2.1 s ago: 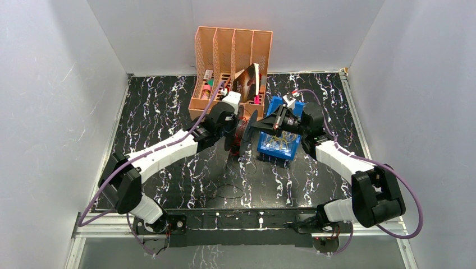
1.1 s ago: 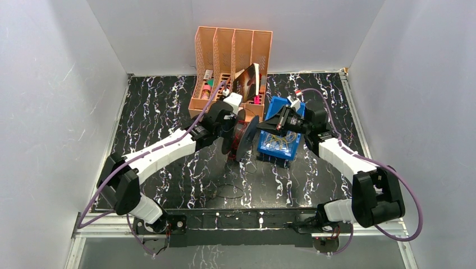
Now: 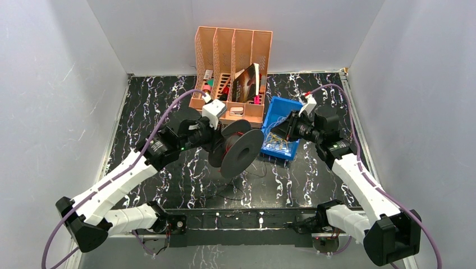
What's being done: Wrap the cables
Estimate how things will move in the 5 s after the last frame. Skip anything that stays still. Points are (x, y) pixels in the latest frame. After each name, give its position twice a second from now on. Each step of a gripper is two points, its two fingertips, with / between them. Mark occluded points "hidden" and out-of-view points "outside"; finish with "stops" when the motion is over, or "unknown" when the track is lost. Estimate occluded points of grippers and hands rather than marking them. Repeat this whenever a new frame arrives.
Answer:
dark grey cable spool: (236, 149) (235, 146) (236, 141) (236, 134) (233, 126) (228, 125) (226, 123) (225, 123) (223, 121) stops
thin red cable: (233, 161) (232, 159) (232, 155) (231, 150) (227, 144) (224, 142) (223, 140) (222, 140) (221, 138) stops
robot's left gripper: (225, 138)/(225, 139) (221, 137)/(222, 137) (221, 131)/(222, 131) (220, 124)/(221, 125) (214, 118)/(215, 118) (211, 113)/(211, 113) (211, 110)/(212, 110) (209, 111)/(210, 111) (207, 110)/(208, 110) stops
robot's right gripper: (272, 129)/(272, 129) (266, 138)/(268, 138) (255, 141)/(259, 140) (244, 139)/(248, 138) (238, 141)/(239, 141) (240, 162)/(240, 162) (232, 176)/(232, 175) (225, 170)/(228, 167) (231, 161)/(238, 157) (224, 161)/(233, 155) (217, 154)/(226, 148)

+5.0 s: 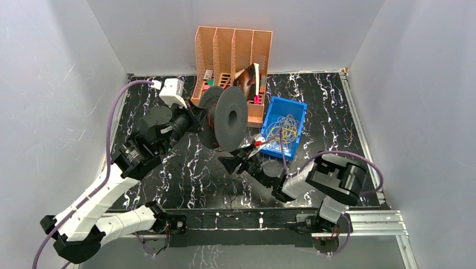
dark grey cable spool: (222, 119) (222, 118) (220, 118) (218, 116) (217, 119) (215, 132) (213, 143) (215, 155) (217, 162) (216, 168) (218, 166)
thin red cable: (220, 135) (219, 135) (218, 134) (217, 133) (216, 137) (216, 148) (217, 155) (219, 163) (222, 169) stops
robot's left gripper: (206, 108)/(207, 108) (205, 108)/(205, 108) (204, 108)/(204, 108) (202, 107)/(202, 107) (203, 107)/(204, 107) (205, 119)/(205, 119) (208, 126)/(209, 126) (216, 139)/(217, 139) (218, 145)/(219, 146) (216, 151)/(216, 151) (217, 144)/(218, 145)
robot's right gripper: (219, 156)/(228, 149) (214, 149)/(223, 144) (219, 143)/(219, 143) (214, 157)/(214, 157) (205, 180)/(205, 180) (205, 177)/(205, 177) (219, 159)/(219, 159) (228, 157)/(228, 157) (245, 147)/(245, 147) (255, 149)/(256, 148) (256, 156)/(257, 155)

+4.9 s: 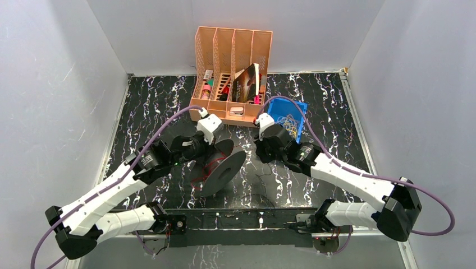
dark grey cable spool: (218, 168) (220, 162) (219, 151) (212, 133) (210, 121) (213, 137) (217, 151) (223, 154) (225, 156) (229, 157) (229, 156)
thin red cable: (222, 171) (222, 165) (218, 156) (210, 141) (211, 132) (213, 146) (222, 157) (225, 160) (224, 161) (227, 158) (228, 157)
robot's left gripper: (217, 149)/(218, 149) (218, 141)/(218, 142) (214, 133)/(214, 134) (196, 113)/(196, 113) (196, 103)/(197, 103) (200, 114)/(201, 114) (208, 126)/(209, 126) (214, 131)/(215, 132) (221, 135)/(222, 136) (219, 146)/(220, 146) (216, 151)/(217, 151)
robot's right gripper: (257, 152)/(258, 151) (252, 159)/(255, 159) (243, 156)/(246, 156) (241, 168)/(241, 168) (229, 187)/(229, 187) (216, 187)/(216, 187) (226, 166)/(226, 166) (234, 143)/(234, 143) (245, 133)/(245, 133) (257, 138)/(257, 138) (258, 146)/(259, 145)

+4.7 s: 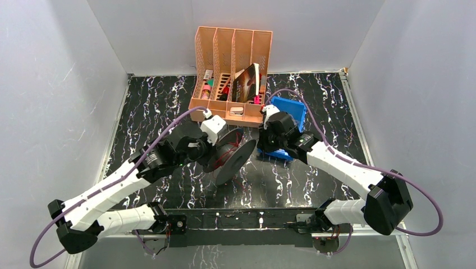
dark grey cable spool: (230, 157) (228, 155) (227, 153) (227, 145) (227, 143) (228, 144) (228, 144) (228, 144) (228, 146) (228, 146) (228, 138)
thin red cable: (228, 158) (227, 156) (226, 155) (226, 147) (225, 145) (225, 146) (225, 146) (226, 147) (226, 147) (227, 147) (226, 141)
robot's left gripper: (217, 150)/(217, 151) (215, 149)/(216, 149) (212, 143)/(213, 143) (211, 135)/(212, 136) (212, 133)/(212, 134) (212, 134)/(213, 134) (213, 134)/(213, 135) (213, 134)/(213, 135) (214, 135)/(214, 136) (214, 136)/(215, 136) (212, 121)/(212, 121)
robot's right gripper: (258, 145)/(258, 145) (256, 152)/(259, 151) (257, 157)/(264, 156) (264, 158)/(272, 157) (261, 166)/(269, 165) (257, 168)/(265, 167) (258, 168)/(266, 167) (260, 164)/(269, 161) (260, 169)/(269, 166) (259, 169)/(259, 169) (261, 181)/(261, 181)

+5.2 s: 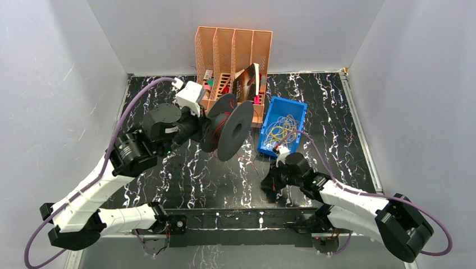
dark grey cable spool: (227, 127) (224, 106) (227, 102) (227, 111) (222, 132) (218, 148) (220, 163) (223, 167) (225, 159) (228, 146) (231, 133)
thin red cable: (225, 133) (224, 117) (226, 113) (226, 121) (222, 140) (218, 153) (219, 164) (221, 167) (222, 160) (226, 150) (228, 139)
robot's left gripper: (211, 119)/(212, 119) (209, 100)/(210, 101) (211, 92)/(212, 92) (216, 99)/(217, 100) (213, 121)/(214, 121) (211, 132)/(211, 132) (213, 143)/(214, 143) (211, 155)/(212, 155) (213, 156)/(213, 156) (211, 145)/(211, 145) (213, 132)/(213, 132)
robot's right gripper: (261, 183)/(261, 183) (255, 199)/(255, 199) (243, 213)/(243, 213) (226, 216)/(226, 216) (223, 184)/(223, 184) (240, 155)/(240, 155) (253, 116)/(253, 116) (274, 106)/(274, 106) (276, 133)/(276, 133) (267, 154)/(267, 154) (254, 169)/(254, 169)

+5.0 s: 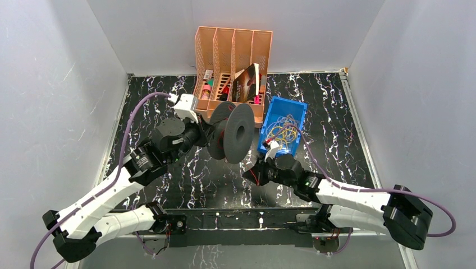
dark grey cable spool: (231, 132) (232, 134) (230, 143) (231, 153) (231, 160) (232, 165) (233, 167) (233, 166) (235, 165) (237, 172) (237, 180)
thin red cable: (228, 139) (230, 140) (231, 148) (231, 157) (231, 163) (232, 167) (233, 169) (233, 167) (235, 166) (237, 172) (237, 180)
robot's left gripper: (214, 125)/(215, 125) (219, 121)/(220, 121) (221, 129)/(222, 129) (221, 138)/(222, 138) (226, 144)/(226, 144) (227, 147)/(227, 148) (228, 149)/(229, 149) (228, 151)/(228, 151) (229, 155)/(230, 155) (232, 163)/(233, 163) (230, 173)/(230, 174)
robot's right gripper: (243, 174)/(243, 174) (237, 177)/(237, 177) (226, 171)/(226, 171) (225, 160)/(225, 160) (231, 152)/(231, 152) (233, 152)/(233, 152) (234, 151)/(235, 151) (237, 148)/(238, 148) (245, 146)/(245, 146) (253, 157)/(253, 157) (255, 170)/(255, 170)

